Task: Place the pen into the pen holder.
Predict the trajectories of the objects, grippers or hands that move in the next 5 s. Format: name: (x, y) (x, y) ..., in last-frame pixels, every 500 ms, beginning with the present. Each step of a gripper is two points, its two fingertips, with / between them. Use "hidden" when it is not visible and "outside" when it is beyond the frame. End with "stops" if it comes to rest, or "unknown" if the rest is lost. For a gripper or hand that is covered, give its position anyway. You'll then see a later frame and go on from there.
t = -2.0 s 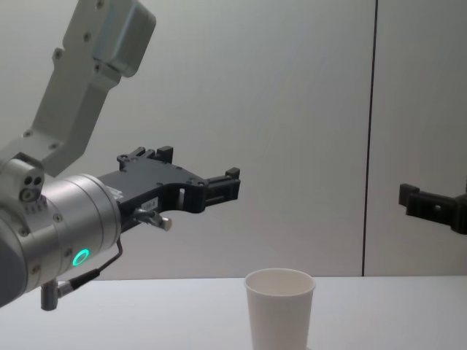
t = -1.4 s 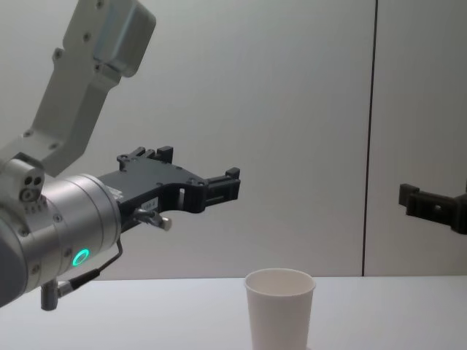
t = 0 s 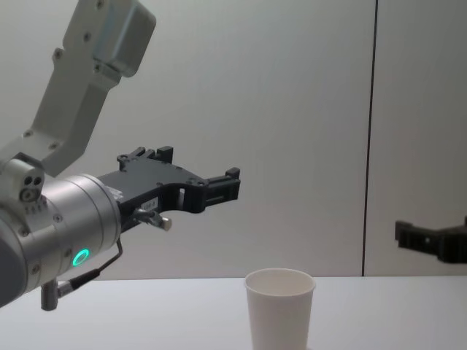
black marker with red ends: hidden hidden hidden hidden hidden hidden hidden hidden (384, 335) (377, 301) (362, 259)
right gripper: (400, 230)/(466, 224) (381, 272)/(443, 268) (361, 314)/(420, 312) (362, 326)/(416, 325) (364, 338)/(413, 337) (365, 349)/(410, 349) (370, 349)/(399, 349) (376, 349)/(388, 349) (368, 331)/(386, 330) (359, 284)/(376, 282) (343, 234)/(360, 231)

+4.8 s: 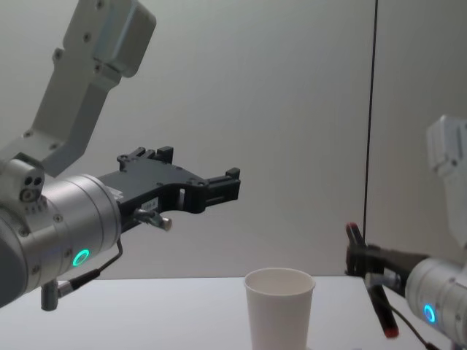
black marker with red ends: (372, 280) (347, 228) (324, 201) (303, 198) (287, 209) (277, 219) (271, 254) (267, 283) (257, 297) (255, 302) (255, 305)
right gripper: (353, 255)/(370, 252) (329, 202)/(345, 198) (306, 175)/(322, 170) (286, 172)/(301, 168) (270, 185)/(285, 180) (259, 196)/(274, 191) (256, 206)/(274, 200) (248, 213)/(279, 205) (241, 214)/(289, 202) (254, 191)/(305, 183) (276, 166)/(330, 164)

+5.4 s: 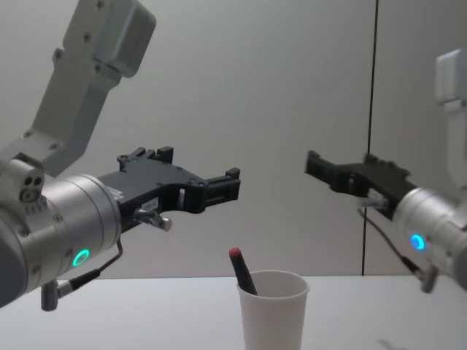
left gripper: (169, 152)/(235, 175) (169, 152)/(235, 175) (169, 152)/(235, 175) (169, 152)/(235, 175) (165, 155)/(231, 177) (150, 171)/(215, 190) (137, 205)/(201, 218) (131, 245)/(194, 252) (128, 284)/(189, 290) (128, 317)/(186, 325) (132, 342)/(185, 345)
right gripper: (310, 157)/(369, 160) (355, 173)/(410, 179) (400, 189)/(451, 197) (423, 198)/(466, 208) (428, 200)/(466, 210) stops

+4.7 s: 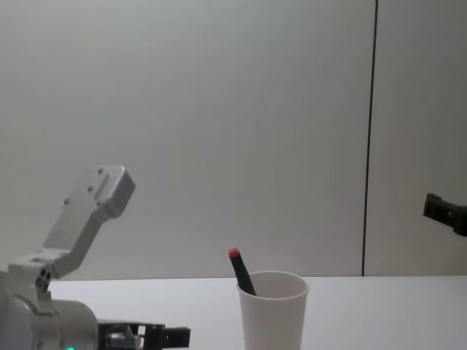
black and clear ballpoint pen: hidden hidden hidden hidden hidden hidden hidden (132, 332) (132, 272) (148, 209) (178, 149)
left gripper: (128, 330)/(186, 338) (135, 349)/(184, 349) (139, 349)/(182, 349) (139, 349)/(167, 349) (139, 349)/(150, 349) (139, 349)/(146, 349) (136, 349)/(144, 349) (129, 332)/(139, 337) (128, 268)/(139, 274) (141, 205)/(152, 212) (167, 149)/(179, 156)

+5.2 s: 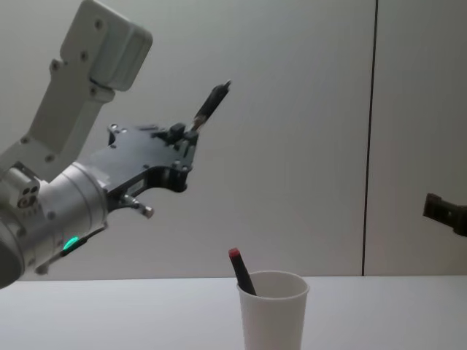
black and clear ballpoint pen: (194, 126) (244, 110) (262, 111) (281, 112) stops
left gripper: (182, 128)/(194, 136) (231, 112)/(243, 120) (247, 113)/(259, 123) (263, 115)/(275, 125) stops
right gripper: (429, 201)/(466, 211) (429, 201)/(466, 211) (425, 199)/(466, 209) (421, 197)/(466, 206) (393, 174)/(456, 182) (373, 135)/(432, 150) (357, 100)/(411, 129) (333, 82)/(382, 119) (310, 65)/(354, 109) (291, 65)/(333, 106) (297, 66)/(323, 92)

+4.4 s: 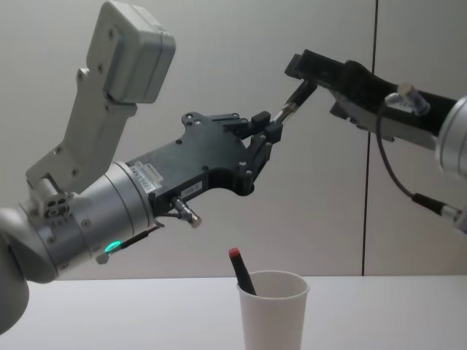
black and clear ballpoint pen: (285, 113) (285, 112) (285, 110) (285, 106) (288, 101) (303, 97) (335, 99) (349, 118) (335, 148) (321, 179) (304, 206)
left gripper: (267, 116)/(279, 125) (267, 116)/(279, 125) (267, 115)/(279, 125) (264, 111)/(286, 128) (254, 103)/(298, 139) (247, 99)/(304, 144) stops
right gripper: (290, 65)/(334, 108) (296, 66)/(325, 94) (301, 67)/(315, 81) (304, 61)/(316, 75) (309, 55)/(321, 69) (325, 48)/(337, 63) (355, 49)/(367, 60) (364, 70)/(377, 77) (346, 104)/(359, 108) (328, 138)/(342, 140) (308, 168)/(322, 166)

